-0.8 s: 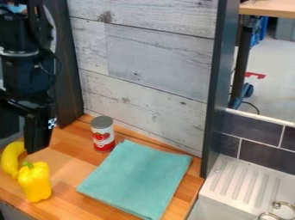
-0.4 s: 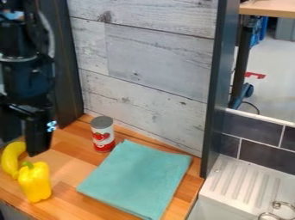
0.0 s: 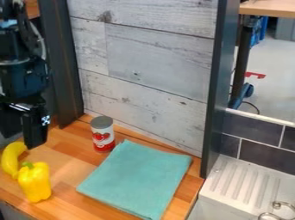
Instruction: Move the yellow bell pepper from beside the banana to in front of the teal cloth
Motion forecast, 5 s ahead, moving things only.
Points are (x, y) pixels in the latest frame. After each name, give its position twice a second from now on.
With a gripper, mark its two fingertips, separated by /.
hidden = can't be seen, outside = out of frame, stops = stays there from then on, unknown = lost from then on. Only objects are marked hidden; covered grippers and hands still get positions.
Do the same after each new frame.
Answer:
yellow bell pepper: (35, 181) (35, 181) (35, 181) (35, 181) (35, 181) (35, 181) (43, 158) (68, 175) (92, 202) (112, 218) (118, 218)
black robot gripper: (0, 130)/(34, 146) (10, 145)/(36, 158) (14, 153)/(35, 165) (12, 156)/(32, 167) (14, 161)/(33, 172) (20, 168)/(30, 173) (29, 145)/(36, 147) (52, 161)/(59, 164) (77, 195)/(85, 197) (98, 218)/(106, 218) (105, 218)/(113, 218)

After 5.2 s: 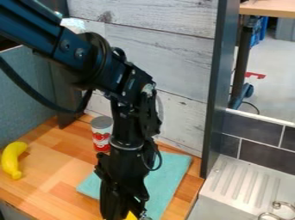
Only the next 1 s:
black robot gripper: (107, 218)/(115, 218) (100, 189)/(120, 205) (70, 158)/(98, 179)

